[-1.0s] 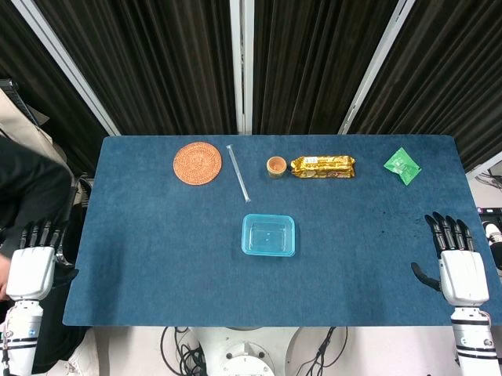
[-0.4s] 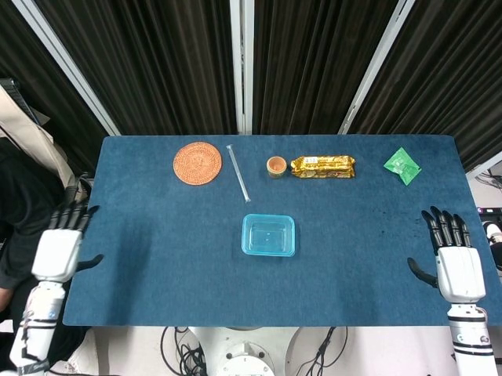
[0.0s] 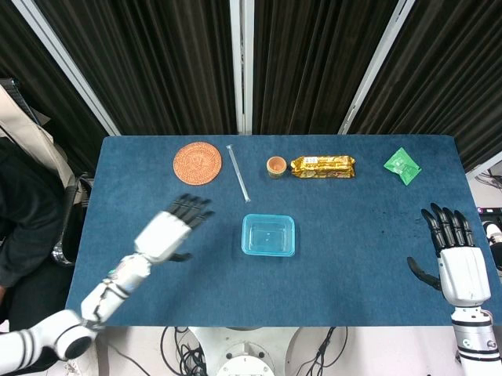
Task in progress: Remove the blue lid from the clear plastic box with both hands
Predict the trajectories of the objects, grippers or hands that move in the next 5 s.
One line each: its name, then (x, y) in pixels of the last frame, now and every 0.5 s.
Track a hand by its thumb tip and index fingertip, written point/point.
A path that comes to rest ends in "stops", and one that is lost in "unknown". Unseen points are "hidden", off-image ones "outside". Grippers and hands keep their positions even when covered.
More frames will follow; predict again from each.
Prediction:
left robot hand: (191, 256)/(214, 212) (262, 271)/(299, 238) (264, 257)/(293, 215) (251, 252)/(276, 209) (254, 250)/(275, 211) (257, 253)/(275, 212) (257, 253)/(275, 212) (256, 254)/(274, 213) (255, 253)/(272, 212) stops
right robot hand: (409, 258)/(422, 210) (407, 261)/(420, 213) (408, 261)/(422, 214) (409, 262)/(424, 214) (397, 262)/(407, 215) (325, 263)/(311, 223) (298, 258)/(278, 223) (288, 258)/(269, 225) (287, 256)/(269, 221) (285, 253)/(268, 218) (283, 251)/(267, 216)

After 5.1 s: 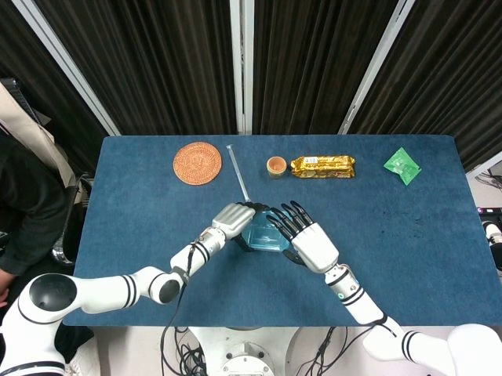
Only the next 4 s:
blue plastic lid: (266, 229) (266, 227) (266, 227) (267, 230) (267, 230) (271, 225) (289, 217) (329, 207) (325, 219)
left robot hand: (253, 251)/(269, 209) (253, 251)/(270, 209) (253, 251)/(270, 210) (253, 253)/(272, 213) (250, 253)/(271, 211) (242, 250)/(268, 206) (223, 240)/(243, 191) (188, 225)/(195, 173) (144, 222)/(141, 169)
right robot hand: (283, 251)/(267, 216) (284, 248)/(268, 213) (284, 246)/(268, 211) (282, 231)/(275, 215) (281, 231)/(275, 216) (285, 228)/(279, 212) (310, 222)/(304, 205) (348, 211)/(346, 192) (345, 244)/(338, 197)

